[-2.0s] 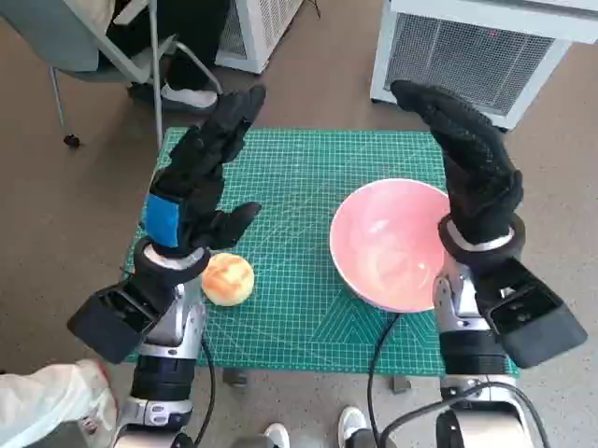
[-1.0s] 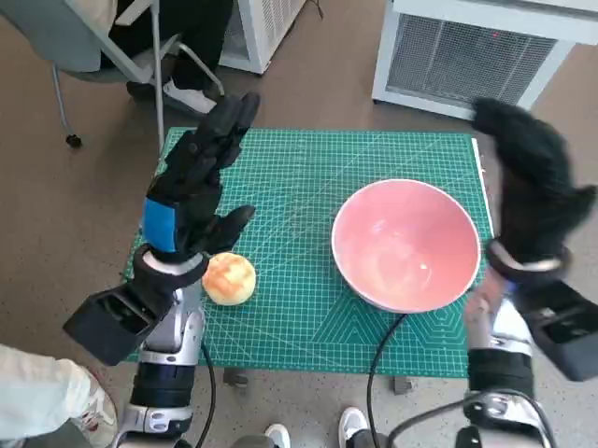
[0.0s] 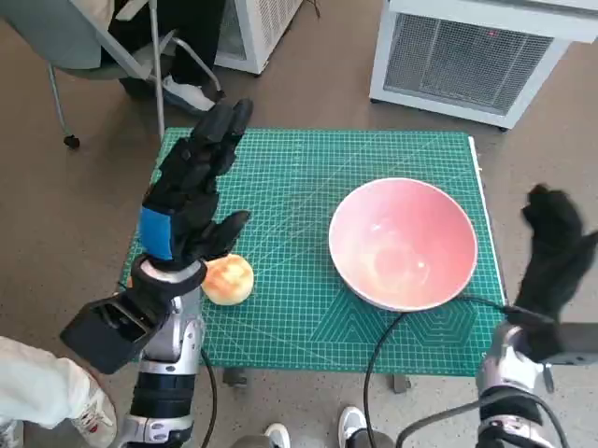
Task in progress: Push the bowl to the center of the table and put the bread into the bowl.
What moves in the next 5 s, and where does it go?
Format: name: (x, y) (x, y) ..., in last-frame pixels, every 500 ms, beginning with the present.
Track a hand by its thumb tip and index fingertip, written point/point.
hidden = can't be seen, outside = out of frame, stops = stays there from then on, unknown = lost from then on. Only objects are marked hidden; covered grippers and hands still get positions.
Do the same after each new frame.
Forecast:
pink bowl: (404, 245) (404, 245) (395, 239) (373, 227) (349, 222) (339, 219) stops
left robot hand: (248, 213)/(248, 102) (245, 213)/(243, 102) (238, 211)/(233, 101) (228, 213)/(221, 101) (222, 217)/(213, 106) (199, 230)/(186, 121) (147, 248)/(137, 147) (120, 282)/(146, 201) (113, 309)/(162, 249) (122, 314)/(172, 268) (133, 315)/(181, 280)
right robot hand: (596, 234)/(541, 188) (550, 228)/(500, 203) (522, 202)/(481, 185) (495, 173)/(454, 160) (468, 148)/(427, 140) (460, 130)/(418, 122) (483, 105)/(418, 80) (514, 133)/(403, 81) (528, 157)/(401, 94) (528, 162)/(401, 99) (527, 164)/(400, 102)

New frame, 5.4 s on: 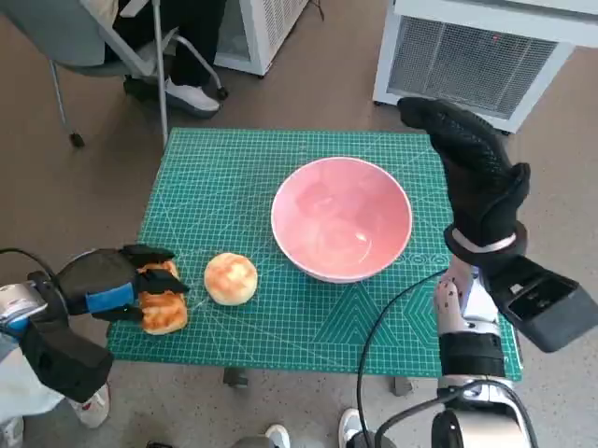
long ridged bread: (161, 296) (163, 261) (165, 227) (167, 192) (240, 183) (313, 174) (336, 187) (346, 205) (356, 224) stops
left robot hand: (143, 315)/(188, 289) (144, 283)/(182, 257) (145, 251)/(177, 224) (146, 218)/(171, 191) (218, 204)/(245, 181) (290, 189)/(319, 171) (299, 194)/(337, 163) (291, 204)/(342, 155) (284, 215)/(347, 147) (235, 252)/(285, 180) (209, 284)/(250, 210)
right robot hand: (525, 166)/(400, 104) (526, 170)/(402, 105) (528, 173)/(404, 107) (529, 176)/(406, 108) (534, 177)/(411, 107) (539, 178)/(416, 107) (543, 181)/(418, 109) (546, 185)/(420, 112) (549, 189)/(421, 115) (548, 189)/(420, 115) (544, 188)/(416, 117)

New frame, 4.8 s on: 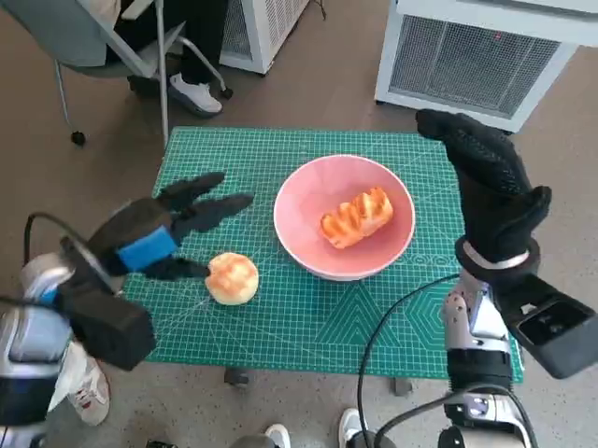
round bread bun: (228, 279) (228, 279) (229, 281) (229, 253) (226, 198) (236, 147) (310, 145) (337, 175) (322, 207) (303, 230) (308, 231)
left robot hand: (209, 272)/(252, 198) (215, 292)/(255, 222) (226, 306)/(262, 247) (232, 282)/(264, 232) (234, 229)/(262, 178) (245, 179)/(271, 129) (312, 176)/(347, 134) (333, 199)/(374, 164) (332, 207)/(372, 154) (338, 195)/(363, 103) (326, 156)/(301, 31)
right robot hand: (548, 189)/(419, 116) (540, 186)/(413, 116) (536, 184)/(409, 115) (537, 183)/(408, 115) (541, 182)/(410, 113) (543, 180)/(412, 112) (542, 177)/(411, 110) (545, 177)/(411, 108) (554, 176)/(415, 103) (571, 171)/(426, 91) (596, 154)/(449, 60)

